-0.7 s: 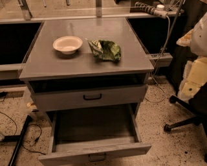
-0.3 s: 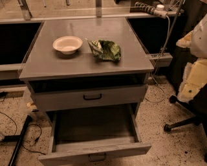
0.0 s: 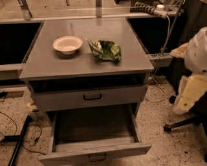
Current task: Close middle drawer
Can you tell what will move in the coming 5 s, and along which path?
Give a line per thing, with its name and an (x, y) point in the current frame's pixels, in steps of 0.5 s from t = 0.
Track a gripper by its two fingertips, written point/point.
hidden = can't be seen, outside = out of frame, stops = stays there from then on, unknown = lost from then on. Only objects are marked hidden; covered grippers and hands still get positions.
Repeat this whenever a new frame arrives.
robot gripper: (170, 54)/(176, 112) (159, 80)/(164, 130) (153, 99)/(157, 132) (150, 113)/(153, 125) (143, 125)/(146, 130) (135, 136)/(136, 140) (128, 143)/(129, 147) (127, 142)/(128, 146) (126, 145)/(126, 149) (124, 150)/(125, 153) (122, 154)/(123, 157)

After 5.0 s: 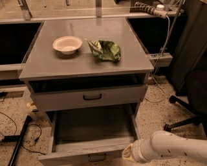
gray drawer with black handle: (94, 134) (94, 134) (94, 134) (94, 134) (94, 132) (94, 127) (93, 118) (92, 116) (92, 115) stops
robot gripper: (122, 154)/(123, 157) (119, 156)/(120, 159) (118, 156)/(119, 159) (118, 156)/(119, 159) (119, 151)/(120, 163) (118, 142)/(120, 161) (115, 131)/(114, 147) (115, 126)/(115, 129) (116, 122)/(116, 124) (116, 120)/(116, 125) (116, 118)/(115, 128)

